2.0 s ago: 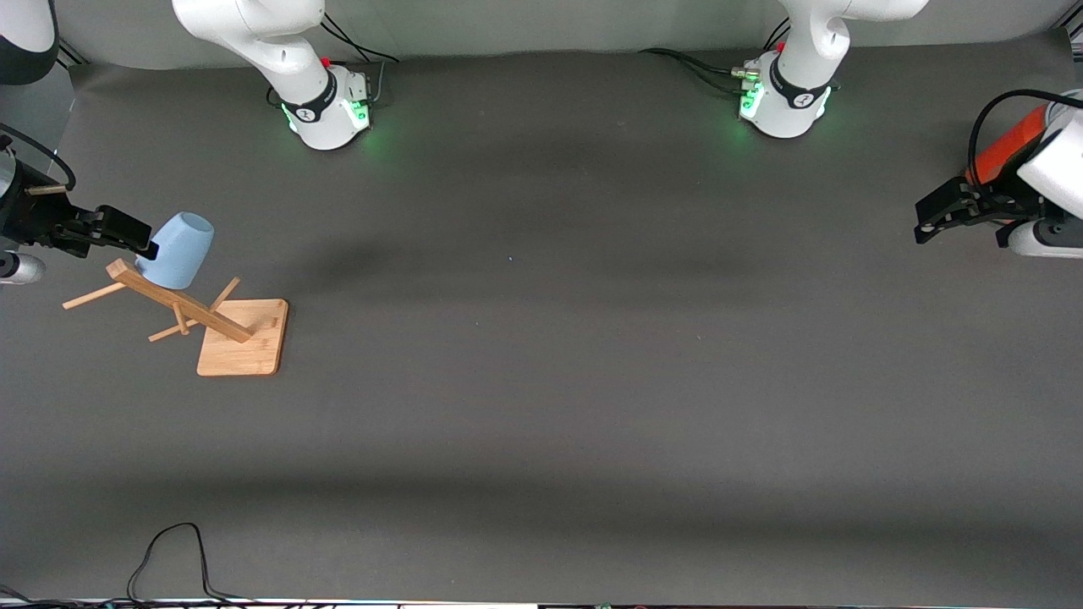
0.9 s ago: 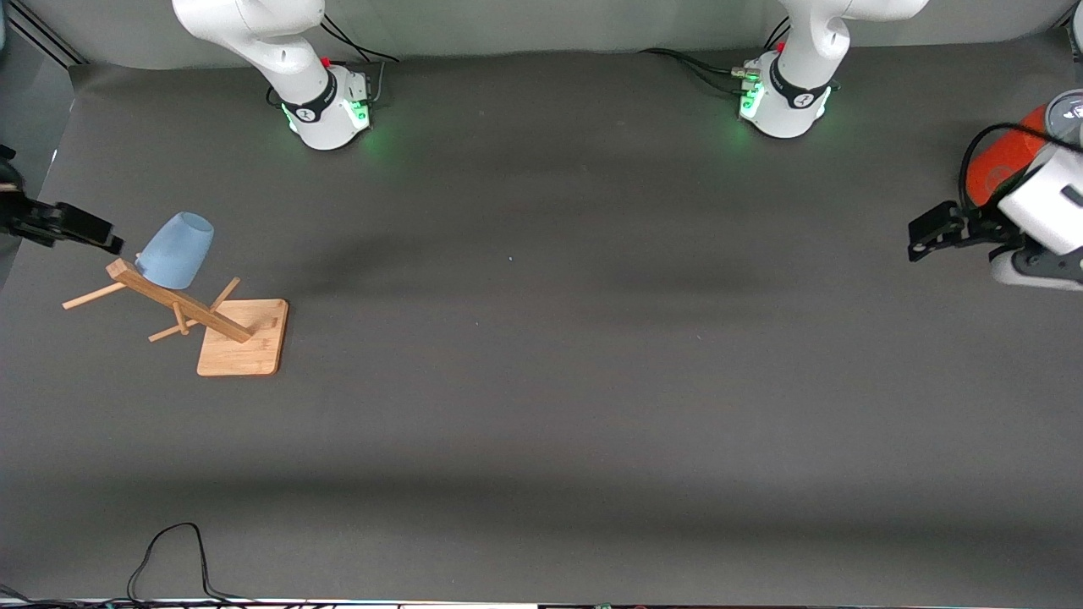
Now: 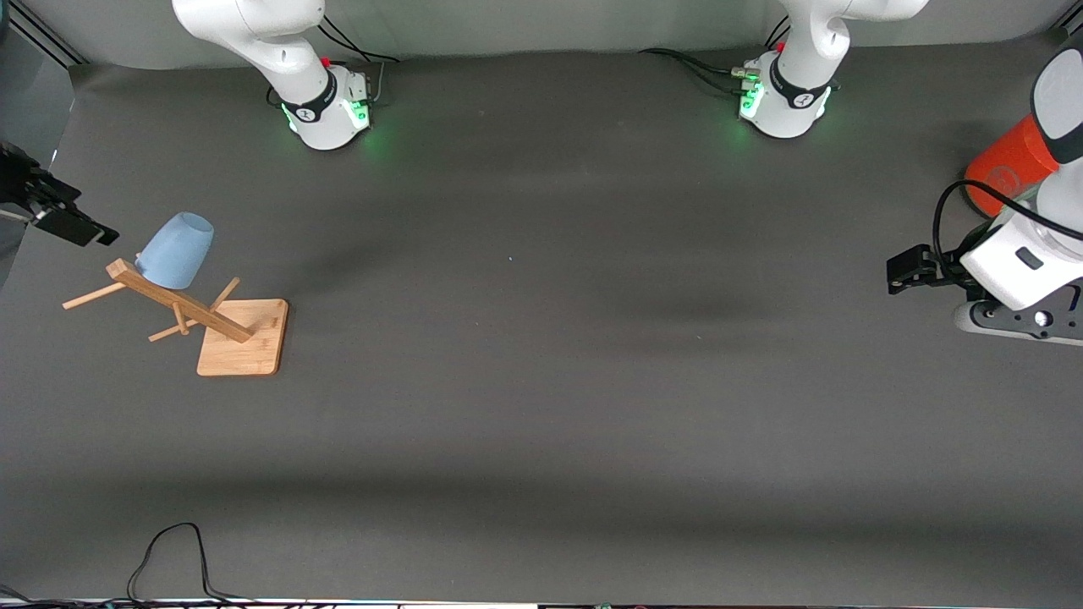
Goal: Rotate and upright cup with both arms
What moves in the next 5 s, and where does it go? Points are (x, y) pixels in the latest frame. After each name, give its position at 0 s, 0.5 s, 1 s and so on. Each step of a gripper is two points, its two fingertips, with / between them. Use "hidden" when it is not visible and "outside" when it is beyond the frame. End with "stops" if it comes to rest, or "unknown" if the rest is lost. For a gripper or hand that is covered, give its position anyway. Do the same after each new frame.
light blue cup: (176, 250) (176, 250) (175, 246) (174, 242) (174, 237) (206, 188) (354, 183) (461, 222) (531, 255) (559, 276) (568, 284)
robot's right gripper: (79, 200)/(113, 239) (137, 231)/(167, 268) (163, 240)/(191, 275) (172, 244)/(195, 273) (166, 232)/(190, 262) (204, 181)/(227, 217) (343, 168)/(358, 209) (461, 212)/(468, 254) (527, 245)/(530, 284) (549, 262)/(551, 296) (557, 268)/(559, 301)

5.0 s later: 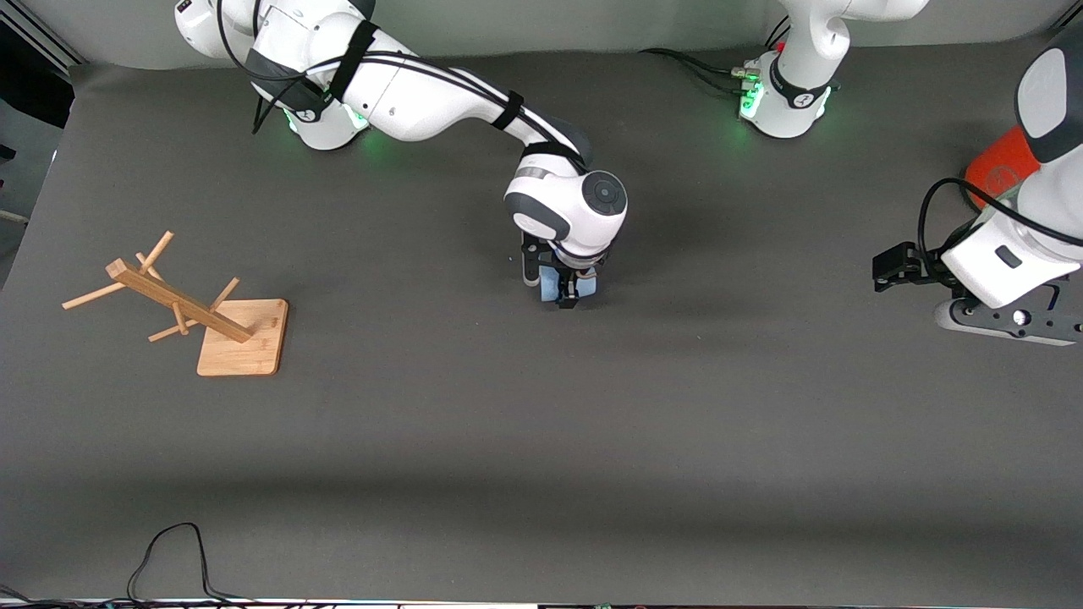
robot's left gripper: (879, 285)/(951, 295) (879, 285)/(951, 295) (879, 285)/(950, 295) (879, 285)/(950, 295) (852, 282)/(922, 295) (714, 286)/(781, 295) (601, 301)/(657, 304) (542, 307)/(585, 313) (537, 307)/(574, 316) (537, 299)/(570, 310) (553, 303)/(563, 306)
robot's right gripper: (557, 268)/(559, 301) (559, 266)/(561, 306) (544, 257)/(545, 299) (502, 215)/(508, 265) (367, 203)/(391, 258) (203, 213)/(253, 260) (89, 238)/(155, 262) (69, 270)/(135, 274) (80, 284)/(147, 281) stops

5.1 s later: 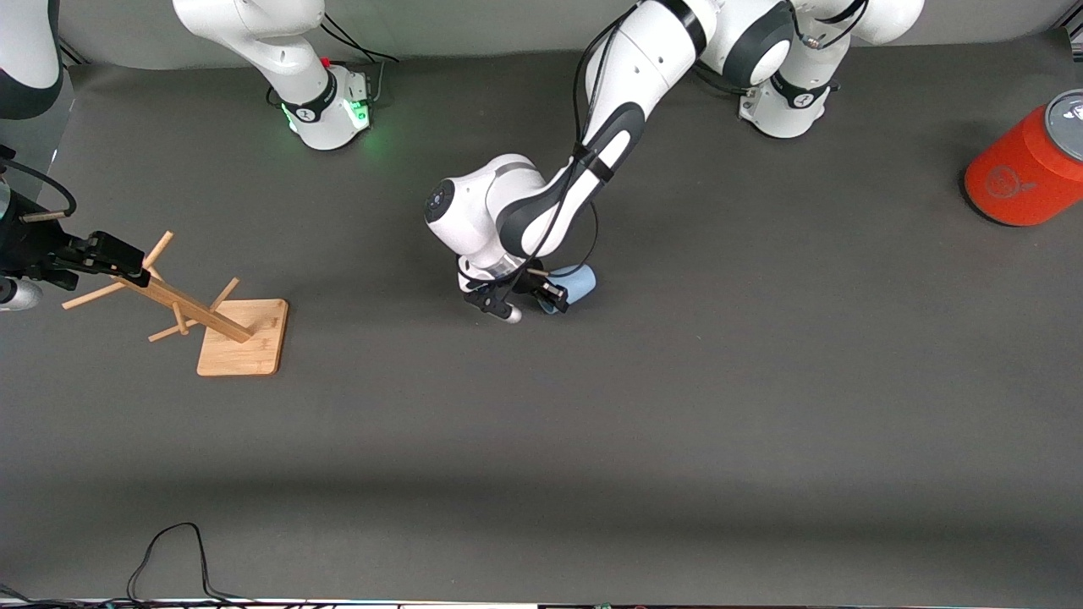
light blue cup: (569, 288) (569, 302) (596, 318) (634, 327) (653, 332) (632, 343) (613, 345) (602, 333) stops
robot's left gripper: (557, 304)/(564, 307) (564, 314)/(568, 316) (600, 334)/(605, 336) (651, 335)/(657, 336) (676, 335)/(682, 336) (641, 358)/(646, 360) (626, 360)/(631, 362) (610, 348)/(615, 349) (605, 347)/(609, 349) (595, 340)/(627, 353) (595, 337)/(642, 353)

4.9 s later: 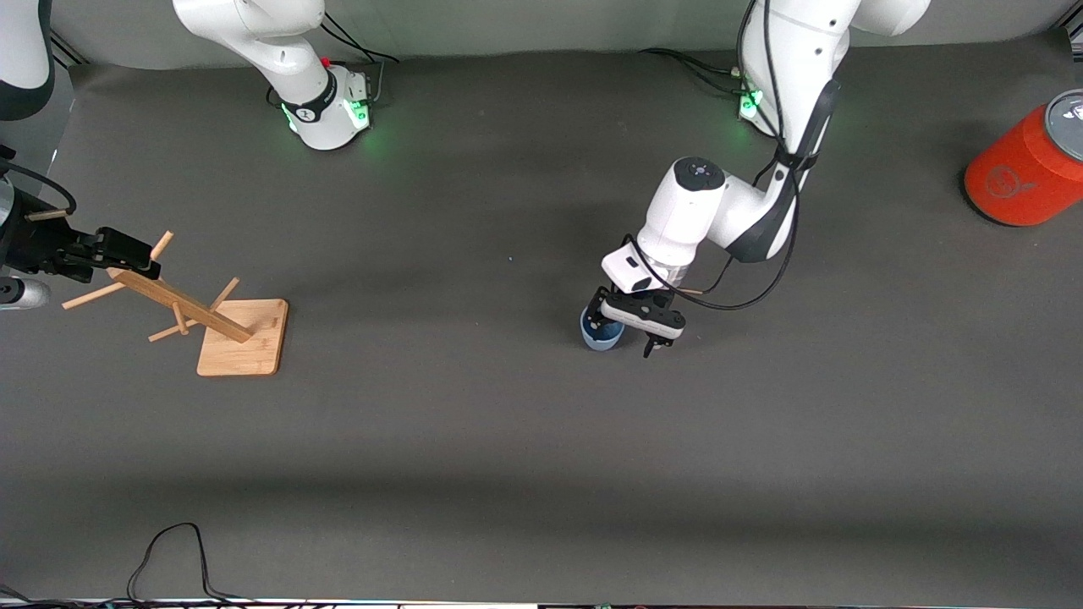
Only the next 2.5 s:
robot's left gripper: (594, 338)/(641, 353) (603, 341)/(655, 353) (663, 346)/(724, 351) (786, 350)/(856, 354) (905, 314)/(981, 311) (968, 275)/(1043, 271)

